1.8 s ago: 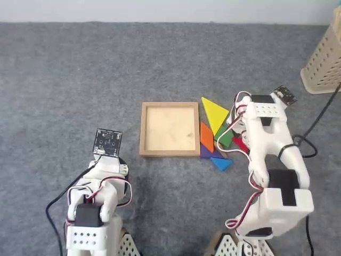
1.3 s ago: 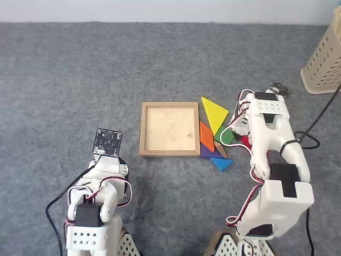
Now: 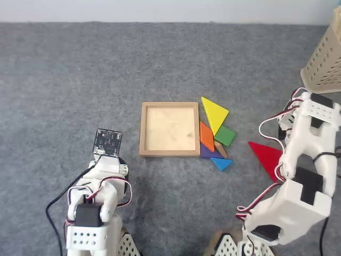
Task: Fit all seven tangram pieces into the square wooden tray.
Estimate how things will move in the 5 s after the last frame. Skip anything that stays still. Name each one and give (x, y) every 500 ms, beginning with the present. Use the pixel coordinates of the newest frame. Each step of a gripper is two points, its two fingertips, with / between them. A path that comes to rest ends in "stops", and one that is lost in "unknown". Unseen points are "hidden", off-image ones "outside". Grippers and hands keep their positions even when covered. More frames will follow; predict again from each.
red large triangle: (269, 157) (266, 158) (264, 158) (262, 158) (260, 158) (259, 158) (257, 158) (242, 157) stops
yellow large triangle: (215, 115) (215, 115) (215, 115) (215, 115) (215, 115) (215, 115) (215, 115) (215, 115) (211, 111) (209, 109) (209, 109)
blue small triangle: (222, 163) (222, 163) (222, 163) (222, 163) (222, 163) (222, 163) (221, 164) (220, 170) stops
right gripper: (281, 139)/(299, 156) (272, 144)/(292, 156) (265, 147)/(287, 156) (262, 146)/(285, 154) (260, 146)/(283, 152) (257, 146)/(281, 150) (253, 145)/(277, 148) (242, 142)/(263, 143) (242, 135)/(259, 130) (245, 137)/(259, 129) (253, 153)/(266, 146)

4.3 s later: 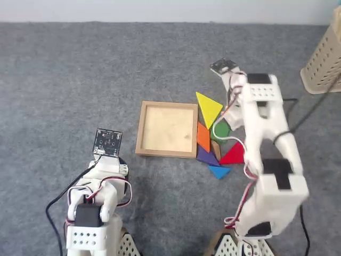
red large triangle: (241, 156) (241, 156) (241, 155) (242, 154) (243, 153) (245, 152) (247, 150) (254, 146) (252, 137) (251, 128) (251, 123)
right gripper: (241, 130)/(257, 122) (249, 146)/(263, 139) (254, 156)/(267, 149) (249, 153)/(264, 150) (241, 148)/(259, 150) (233, 143)/(254, 151) (235, 136)/(256, 148) (242, 135)/(262, 146) (242, 128)/(264, 135) (241, 121)/(265, 124) (237, 114)/(261, 117)

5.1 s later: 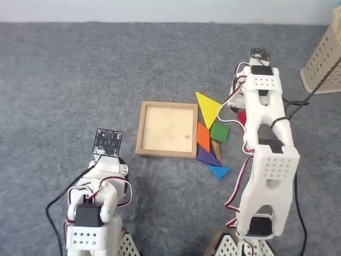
red large triangle: (250, 122) (250, 121) (251, 124) (249, 138) (250, 142) (249, 140) (248, 140) (248, 140) (252, 138) (271, 132) (279, 130)
right gripper: (235, 113)/(260, 115) (235, 113)/(260, 114) (236, 126)/(259, 121) (236, 137)/(259, 132) (237, 138)/(262, 133) (234, 132)/(261, 134) (234, 133)/(261, 135) (233, 135)/(260, 135) (231, 134)/(260, 132) (232, 124)/(259, 122) (250, 117)/(275, 117)

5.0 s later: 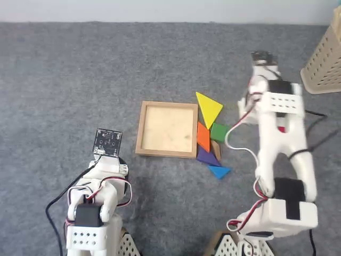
red large triangle: (279, 130) (279, 130) (279, 130) (279, 130) (279, 130) (279, 130) (279, 130) (279, 130) (277, 132) (275, 136) (270, 143)
right gripper: (250, 117)/(275, 117) (266, 124)/(290, 122) (259, 127)/(283, 125) (238, 128)/(263, 126) (248, 122)/(272, 122) (265, 115)/(289, 117) (281, 110)/(304, 115) (286, 116)/(308, 123) (281, 123)/(303, 129) (275, 125)/(298, 130) (267, 129)/(290, 133)

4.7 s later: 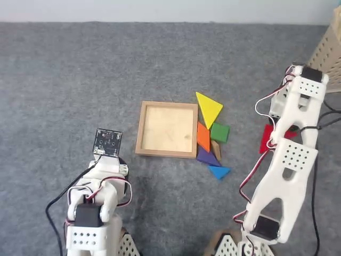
red large triangle: (274, 137) (267, 147) (261, 156) (261, 156) (261, 156) (261, 156) (261, 156) (261, 156) (261, 156) (262, 156) (256, 155)
right gripper: (272, 126)/(296, 131) (263, 131)/(287, 134) (254, 137)/(278, 138) (256, 149)/(281, 154) (254, 147)/(281, 155) (252, 148)/(279, 156) (250, 148)/(278, 157) (249, 148)/(276, 158) (251, 146)/(276, 157) (253, 144)/(275, 157) (246, 144)/(268, 154)

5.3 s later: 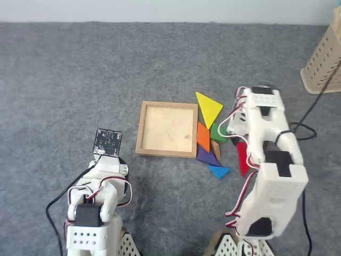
red large triangle: (249, 153) (228, 142) (228, 142) (229, 141) hidden hidden hidden hidden hidden hidden hidden
yellow large triangle: (209, 109) (206, 103) (205, 102) stops
green square: (220, 133) hidden hidden hidden (214, 120) stops
right gripper: (237, 144)/(259, 151) (215, 142)/(237, 140) (215, 142)/(236, 138) (217, 142)/(237, 137) (222, 145)/(242, 140) (224, 146)/(244, 142) (224, 147)/(245, 142) (226, 148)/(246, 143) (226, 148)/(246, 143) (220, 146)/(240, 141) (218, 147)/(238, 141)

